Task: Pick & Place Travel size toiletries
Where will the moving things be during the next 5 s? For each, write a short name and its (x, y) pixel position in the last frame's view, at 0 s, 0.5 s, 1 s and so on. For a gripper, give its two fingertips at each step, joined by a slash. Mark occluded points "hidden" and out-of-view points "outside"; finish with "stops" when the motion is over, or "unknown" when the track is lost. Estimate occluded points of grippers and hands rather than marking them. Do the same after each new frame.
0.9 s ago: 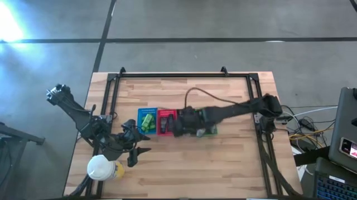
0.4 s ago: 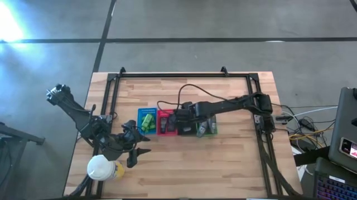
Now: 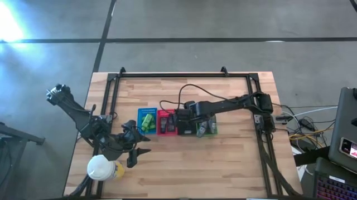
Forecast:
robot's left gripper: (150, 141)/(151, 150) (150, 141)/(151, 150) (155, 141)/(155, 150) (166, 117)/(167, 124) (158, 97)/(159, 104) (141, 97)/(140, 102) (136, 99)/(136, 104) (139, 104)/(140, 108) stops
robot's right gripper: (186, 120)/(190, 119) (183, 126)/(189, 122) (194, 128)/(195, 124) (220, 121)/(219, 120) (232, 121)/(232, 120) (237, 127)/(235, 125) (232, 130)/(229, 127) (229, 127)/(227, 122) stops

